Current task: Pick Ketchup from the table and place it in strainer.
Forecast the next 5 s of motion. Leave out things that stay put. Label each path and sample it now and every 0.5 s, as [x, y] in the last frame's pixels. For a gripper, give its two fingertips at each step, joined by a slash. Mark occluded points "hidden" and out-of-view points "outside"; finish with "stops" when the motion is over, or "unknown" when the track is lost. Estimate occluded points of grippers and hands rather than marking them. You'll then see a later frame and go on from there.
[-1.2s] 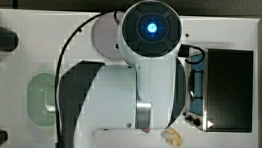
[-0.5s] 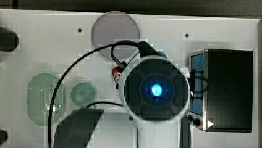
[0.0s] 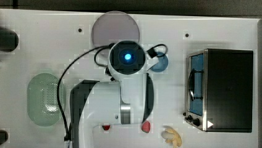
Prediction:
red ketchup bottle: hidden hidden hidden [121, 81] [121, 79] hidden hidden [59, 76] [40, 92] [46, 93] [52, 94]
gripper: [138, 79]/[116, 74] [134, 82]/[115, 84] [132, 79]/[115, 82] [132, 84]/[116, 87] [127, 84]/[116, 87] [130, 81]/[117, 84] [114, 66]/[97, 71] [65, 83]/[48, 85] [42, 104]/[27, 104] [49, 99]/[33, 99] [55, 92]/[35, 89]

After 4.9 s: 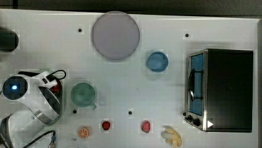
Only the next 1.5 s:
gripper: [54, 94]/[34, 92] [59, 79]/[36, 72] [106, 75]/[84, 55] [159, 85]/[144, 59]

